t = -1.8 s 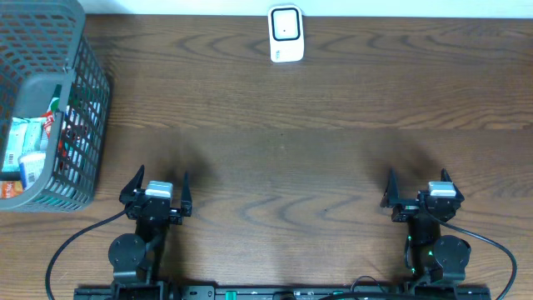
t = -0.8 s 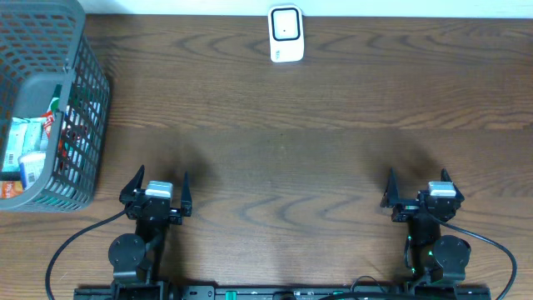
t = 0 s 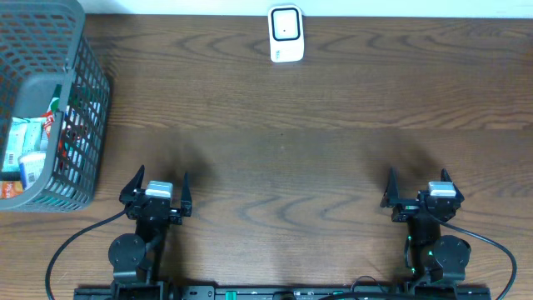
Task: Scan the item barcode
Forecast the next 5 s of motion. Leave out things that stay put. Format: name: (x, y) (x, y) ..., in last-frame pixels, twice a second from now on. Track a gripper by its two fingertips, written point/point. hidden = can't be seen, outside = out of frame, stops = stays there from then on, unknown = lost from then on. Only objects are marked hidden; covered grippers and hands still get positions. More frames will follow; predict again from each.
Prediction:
robot's left gripper: (146, 169)/(187, 177) (146, 169)/(187, 177) (146, 169)/(187, 177) (146, 169)/(187, 177) (146, 169)/(187, 177) (143, 169)/(185, 175) (133, 148)/(181, 156) (123, 96)/(175, 105) (77, 55)/(132, 56) (46, 51)/(99, 47) (28, 50)/(31, 49)

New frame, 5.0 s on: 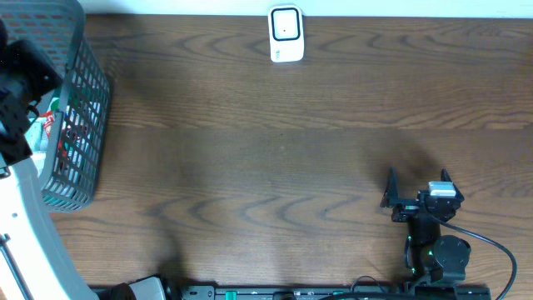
robot's left gripper: (28, 50)/(31, 49) outside/(32, 46) outside/(14, 64) (6, 93)/(42, 72) outside/(16, 61) outside/(15, 72) outside/(25, 76) (26, 116)/(57, 96) (39, 122)/(67, 103) (50, 127)/(71, 112) (36, 113)/(59, 99)

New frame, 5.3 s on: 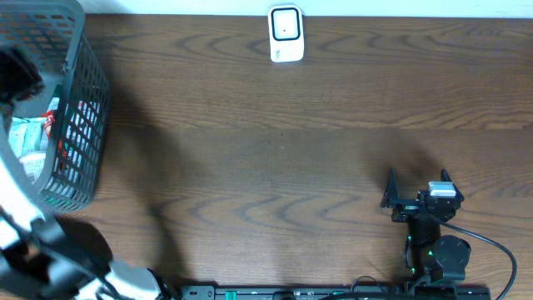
green-lidded jar: hidden hidden (173, 88) (263, 141) (321, 172) (320, 175) (316, 176) (313, 176) stops
robot's left gripper: outside/(21, 59) outside/(34, 47) (175, 87)/(207, 88) (283, 140)/(308, 146) (315, 171)/(338, 180) (312, 170)/(338, 180) (308, 175)/(334, 185) (306, 173)/(335, 184) (303, 167)/(332, 179) (306, 161)/(336, 172) (230, 104)/(268, 107)

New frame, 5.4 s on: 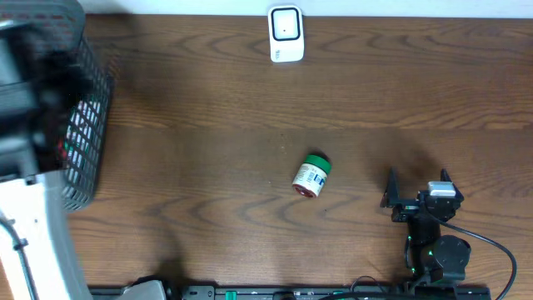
white tub with blue label: hidden hidden hidden (36, 171) (36, 171) hidden hidden hidden hidden (219, 124) (268, 153)
robot's left gripper: (26, 89)/(66, 61) outside/(1, 112) outside/(30, 135) (2, 181)/(47, 162) (8, 182)/(51, 164) (17, 180)/(49, 166) outside/(26, 143) outside (70, 60)/(117, 53) (216, 117)/(250, 122) (265, 151)/(293, 158)

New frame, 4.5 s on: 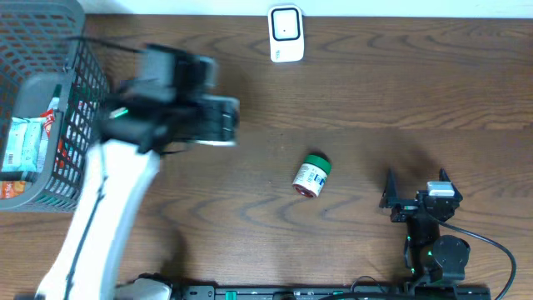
white tub with blue label: (215, 122) (267, 153) (276, 159) (277, 165) (278, 166) (279, 166) (283, 167) stops
robot's left gripper: (209, 113)/(244, 117) (263, 149)/(292, 157) (268, 154)/(296, 161) (267, 161)/(295, 168) (264, 160)/(297, 168) (264, 157)/(298, 166) (262, 129)/(300, 138) (154, 91)/(201, 85) (20, 93)/(72, 65) (17, 84)/(20, 82) outside

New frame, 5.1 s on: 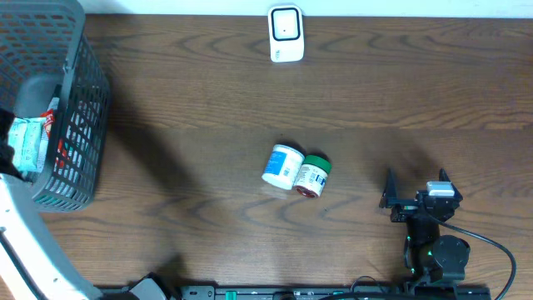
orange packet: hidden (14, 190) (14, 190) (14, 190) (14, 190) hidden hidden hidden hidden hidden (63, 135)
robot's left gripper: outside outside outside outside outside outside outside (4, 191)/(14, 176) (0, 181)/(1, 180) outside (12, 74)/(13, 73)

